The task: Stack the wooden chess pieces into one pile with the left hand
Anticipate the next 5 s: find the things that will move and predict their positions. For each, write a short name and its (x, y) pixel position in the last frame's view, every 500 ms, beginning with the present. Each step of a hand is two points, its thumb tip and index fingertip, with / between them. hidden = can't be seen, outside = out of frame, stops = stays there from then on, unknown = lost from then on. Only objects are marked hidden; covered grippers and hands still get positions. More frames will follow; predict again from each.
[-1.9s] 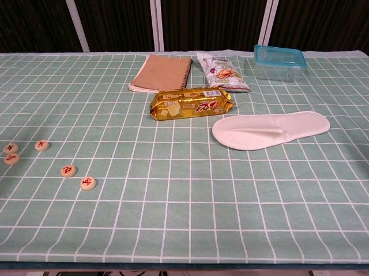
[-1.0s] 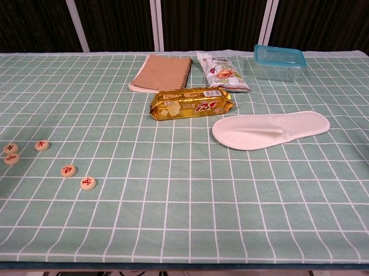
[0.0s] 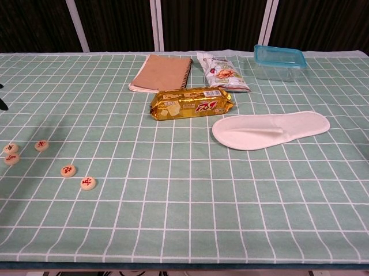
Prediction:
wooden chess piece with red character: (12, 159) (12, 159) (12, 159) (12, 159) (11, 160) (18, 139) (32, 138) (37, 141) stops
left robot hand: (0, 135)/(7, 109) (5, 162)/(20, 140) (7, 166)/(19, 148) (9, 166)/(18, 153) (9, 167)/(16, 155) (17, 147)/(24, 134) (30, 145)/(36, 132) (36, 148)/(43, 135) (35, 148)/(43, 134) (24, 148)/(34, 132) (5, 153)/(15, 138)

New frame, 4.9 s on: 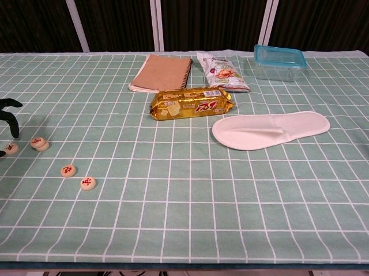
wooden chess piece with black character: (11, 149) (11, 149) (11, 149) (17, 140) (26, 133) (35, 134) (36, 137) (37, 138) (37, 139) (37, 139) hidden
left robot hand: (5, 153)/(16, 137) (7, 154)/(15, 141) (10, 155)/(17, 143) (16, 147)/(22, 134) (24, 140)/(31, 128) (33, 140)/(40, 128) (34, 143)/(42, 131) (35, 144)/(43, 132) (41, 139)/(52, 123) (53, 158)/(67, 138) (61, 173)/(75, 153)

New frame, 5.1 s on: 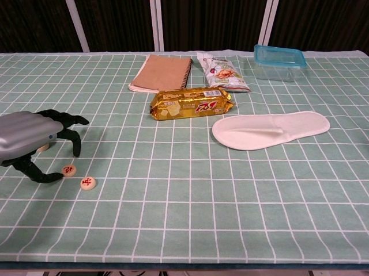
wooden chess piece with red character: (69, 170) (69, 170) (68, 168) (60, 159) (43, 139) (21, 134) (27, 133) (32, 133) (35, 134) stops
left robot hand: (62, 175)/(76, 156) (67, 178)/(78, 164) (67, 176)/(76, 164) (59, 166)/(67, 154) (43, 147)/(50, 135) (22, 141)/(29, 129) (28, 141)/(35, 129) (32, 140)/(39, 128) (35, 141)/(42, 129) stops

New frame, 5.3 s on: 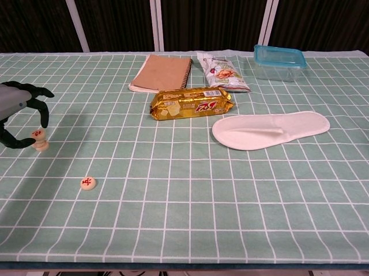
wooden chess piece with red character: (88, 183) (88, 183) (88, 183) (88, 183) (88, 183) (88, 183) (87, 183) (83, 175) (64, 141) (33, 124) (29, 124)
left robot hand: (35, 140)/(44, 127) (52, 137)/(66, 120) (71, 172)/(89, 153) (81, 187)/(97, 170) (81, 187)/(94, 172) (81, 188)/(94, 174) (82, 191)/(94, 177) (79, 183)/(90, 170) (59, 148)/(70, 135) (30, 131)/(39, 118) (26, 131)/(34, 119)

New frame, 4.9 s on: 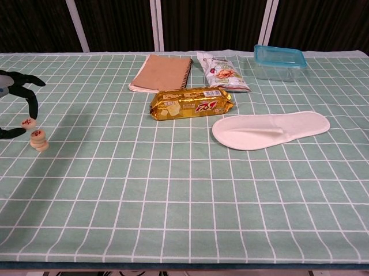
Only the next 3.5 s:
wooden chess piece with red character: (28, 124) (32, 126) (32, 129) (34, 130) stops
left robot hand: (25, 131)/(33, 118) (29, 133)/(37, 121) (29, 135)/(37, 124) (30, 136)/(38, 125) (31, 137)/(39, 125) (32, 137)/(42, 124) (21, 119)/(39, 98) outside

